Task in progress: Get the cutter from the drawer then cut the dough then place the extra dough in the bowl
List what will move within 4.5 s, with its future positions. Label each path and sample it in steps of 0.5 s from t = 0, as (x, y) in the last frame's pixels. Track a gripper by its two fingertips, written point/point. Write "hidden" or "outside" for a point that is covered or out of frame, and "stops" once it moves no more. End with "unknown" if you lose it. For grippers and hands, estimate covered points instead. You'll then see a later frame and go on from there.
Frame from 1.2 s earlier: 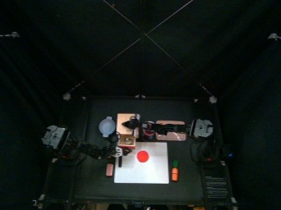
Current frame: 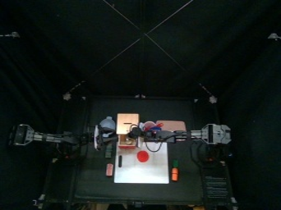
robot's left gripper: (114, 130)/(114, 139) (113, 126)/(114, 135) (113, 125)/(114, 134) stops
robot's right gripper: (126, 137)/(126, 137) (128, 146)/(129, 138) (126, 145)/(127, 138) (126, 145)/(126, 137) (127, 144)/(127, 137) (126, 144)/(126, 136) (127, 143)/(127, 135) (127, 143)/(127, 136) (126, 143)/(126, 140) (133, 140)/(133, 137)

